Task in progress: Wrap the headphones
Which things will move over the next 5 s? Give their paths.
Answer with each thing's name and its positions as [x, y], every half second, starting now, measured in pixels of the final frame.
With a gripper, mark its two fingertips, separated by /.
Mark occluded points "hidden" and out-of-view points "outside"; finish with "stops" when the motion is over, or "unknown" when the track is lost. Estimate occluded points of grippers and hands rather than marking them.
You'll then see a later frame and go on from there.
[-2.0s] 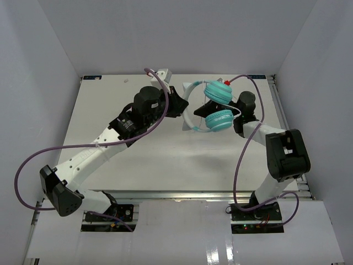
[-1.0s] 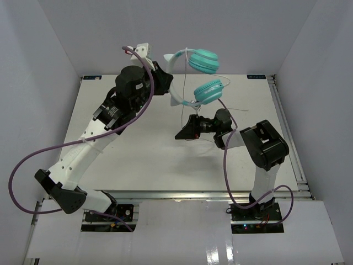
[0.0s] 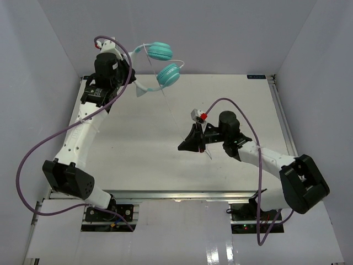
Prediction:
teal cat-ear headphones with cable: [156, 68] [160, 92] [174, 122] [181, 129] [186, 130] [189, 128] [193, 102] [184, 82] [169, 76] [164, 92] [175, 120]
robot's left gripper: [130, 71]/[133, 70] [135, 97]/[138, 97] [158, 118]/[160, 118] [166, 122]/[168, 122] [170, 122]/[171, 123] [173, 117]/[175, 118] [174, 92]/[176, 93] [160, 75]/[163, 75] [142, 69]/[144, 69] [141, 93]/[143, 93] [156, 117]/[158, 117]
robot's right gripper: [177, 148]/[177, 147] [181, 120]/[181, 120] [183, 112]/[183, 112] [197, 100]/[197, 100] [198, 101]/[198, 101] [188, 111]/[188, 110] [178, 125]/[178, 123] [182, 141]/[182, 140] [184, 150]/[183, 150] [180, 133]/[180, 133] [184, 108]/[184, 108]

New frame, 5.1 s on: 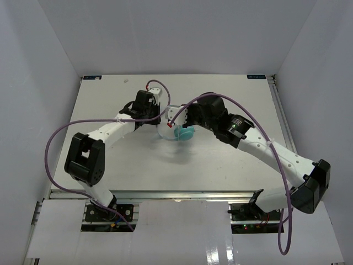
teal cat-ear headphones with cable: [176, 124] [180, 134] [180, 134] [177, 136] [177, 128] [182, 113] [180, 109] [182, 111] [182, 112] [179, 112] [177, 109]
robot's left gripper: [158, 120]/[160, 120] [166, 126]/[167, 127] [166, 126]/[168, 126] [162, 129]/[164, 130] [164, 120]/[166, 120] [169, 111]/[170, 111] [166, 112]/[168, 112] [168, 113]/[169, 112] [168, 115]/[169, 115] [166, 115]/[167, 115] [162, 114]/[163, 113]
robot's right gripper: [185, 106]/[185, 106] [194, 107]/[194, 107] [185, 118]/[185, 118] [180, 129]/[180, 129] [181, 120]/[182, 119] [184, 120]/[187, 120] [185, 121]/[189, 121] [187, 124]/[192, 125] [189, 124]/[194, 125] [192, 121]/[196, 124] [195, 123]/[199, 125]

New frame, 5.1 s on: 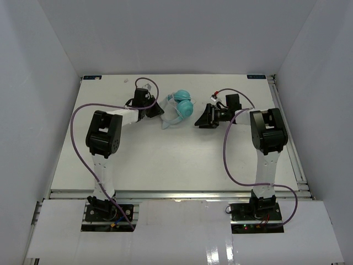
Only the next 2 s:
robot's left gripper: [161, 113]/[163, 112] [158, 108]/[160, 108] [155, 111]/[162, 107] [147, 110]/[161, 106] [135, 120]/[150, 125]
robot's right gripper: [195, 124]/[199, 126] [197, 126]/[201, 127] [200, 128]/[204, 128] [208, 129]/[217, 122] [228, 123]/[245, 115]

